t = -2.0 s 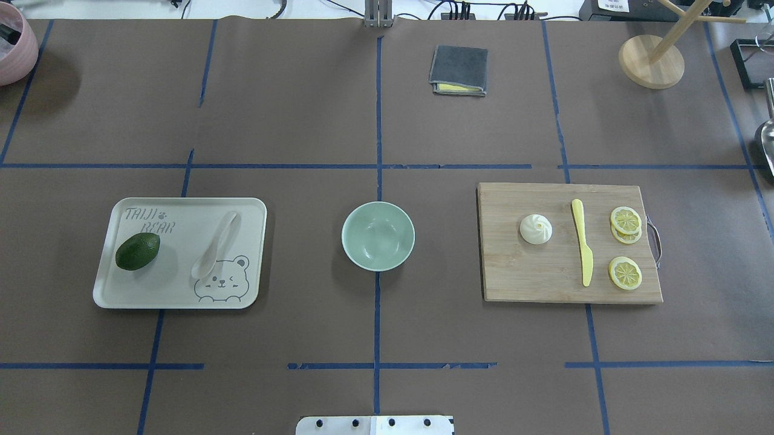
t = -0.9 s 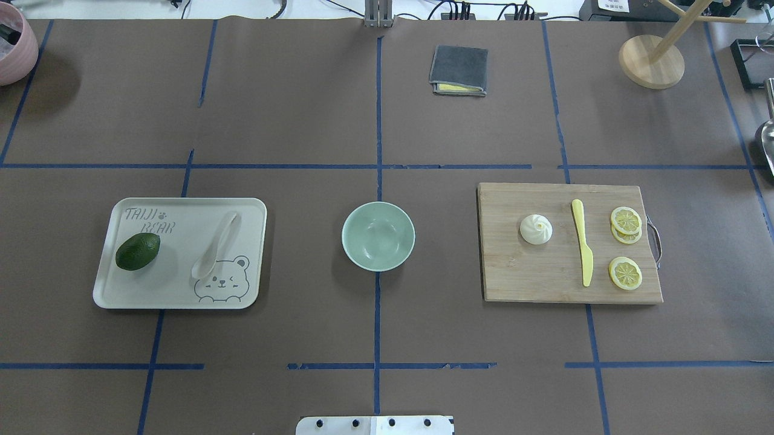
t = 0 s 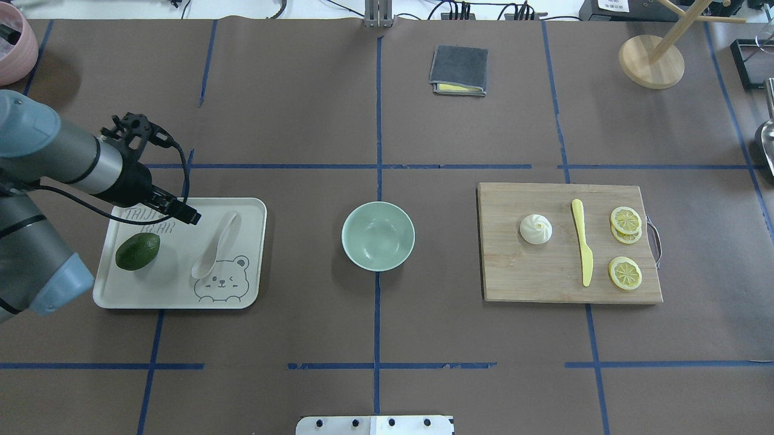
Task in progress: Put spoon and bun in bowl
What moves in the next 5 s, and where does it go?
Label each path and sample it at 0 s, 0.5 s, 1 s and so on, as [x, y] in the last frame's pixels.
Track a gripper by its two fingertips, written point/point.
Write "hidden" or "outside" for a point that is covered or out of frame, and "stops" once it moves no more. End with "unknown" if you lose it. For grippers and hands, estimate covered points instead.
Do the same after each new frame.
white ceramic spoon: [214, 248] [214, 248] [214, 248] [214, 248] [214, 247] [241, 239] [313, 229] [369, 240] [382, 229] stops
robot's left gripper: [163, 201]/[196, 219] [201, 223]/[234, 239] [207, 223]/[235, 236] [212, 228]/[230, 237] [217, 232]/[224, 235] [241, 220]/[248, 223] [316, 211]/[323, 213] [377, 228]/[384, 229] [385, 216]/[393, 216] [382, 202]/[394, 202] [332, 185]/[360, 189]
robot's right gripper: outside outside outside outside outside outside outside outside outside outside [737, 182]/outside

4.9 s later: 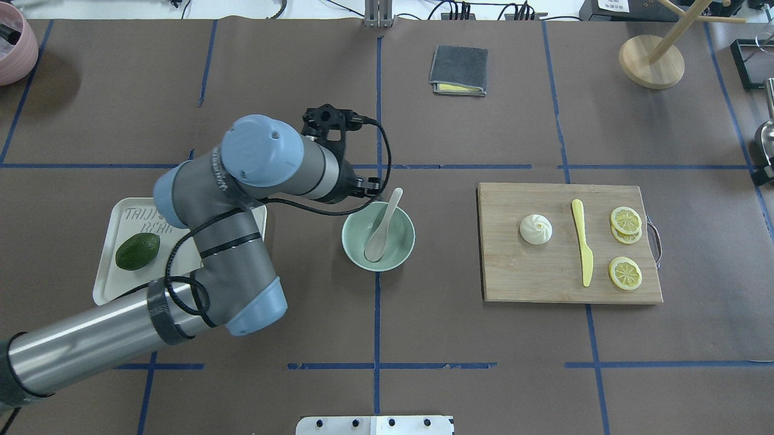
white steamed bun: [536, 228] [536, 228] [536, 228] [536, 228] [535, 228] [534, 228] [533, 227] [503, 214] [427, 212] [381, 227] [376, 243]
robot's left gripper: [349, 190]/[377, 193] [258, 157]/[286, 167] [195, 145]/[224, 158] [188, 144]/[218, 158] [187, 143]/[219, 158] [187, 143]/[219, 159] [186, 143]/[218, 159] [179, 144]/[212, 160] [160, 153]/[194, 169] stops
robot's right gripper: [758, 180]/outside [641, 196]/[683, 199] [554, 211]/[597, 216] [526, 223]/[568, 227] [516, 229]/[558, 232] [520, 231]/[550, 233] [523, 228]/[537, 230] [495, 214]/[509, 216] [423, 209]/[439, 214] [376, 221]/[395, 228] [364, 214]/[407, 231]

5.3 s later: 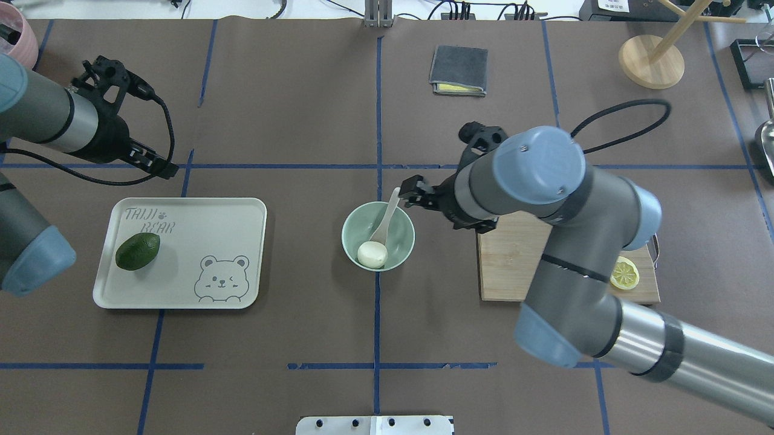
robot's left gripper: [141, 150]/[174, 170] [52, 111]/[84, 135] outside outside outside outside outside outside outside outside outside
robot's right gripper: [409, 203]/[453, 222] [543, 183]/[588, 194] [713, 176]/[760, 178] outside outside outside outside outside outside outside outside

